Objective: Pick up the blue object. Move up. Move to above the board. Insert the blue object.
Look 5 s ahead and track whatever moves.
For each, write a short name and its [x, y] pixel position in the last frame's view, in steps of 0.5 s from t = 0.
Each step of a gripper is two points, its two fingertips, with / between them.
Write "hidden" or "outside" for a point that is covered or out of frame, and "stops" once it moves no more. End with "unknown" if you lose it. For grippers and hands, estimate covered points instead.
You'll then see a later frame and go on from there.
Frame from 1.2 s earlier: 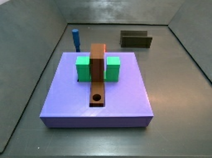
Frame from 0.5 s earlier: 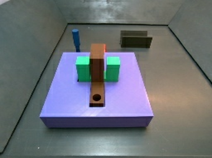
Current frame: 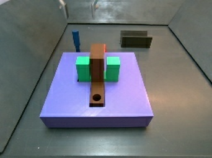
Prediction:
blue peg: [77, 41] [77, 41] [77, 41] [77, 41] [77, 41] [77, 41] [76, 41] [75, 41] [74, 39] [73, 37] [71, 29]
gripper: [93, 16]/[68, 17] [88, 29]/[64, 29] [87, 35]/[63, 35] [87, 36]/[63, 36] [86, 42]/[64, 40] [86, 42]/[63, 41] [81, 41]/[68, 40] [80, 40]/[70, 39] [79, 41]/[69, 40] [77, 40]/[67, 40] [75, 29]/[65, 29]

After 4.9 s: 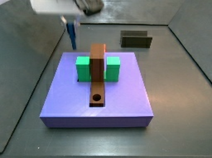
blue peg: [72, 35] [67, 10] hidden hidden hidden [104, 18] [101, 51] [98, 70] [96, 80] [97, 85] [98, 88]
gripper: [77, 34]/[67, 34] outside outside outside outside [116, 8]/[89, 9] [111, 49]/[88, 50] [107, 73]/[87, 73] [104, 80]/[85, 79] [108, 87]/[90, 86] [105, 89]/[87, 88]

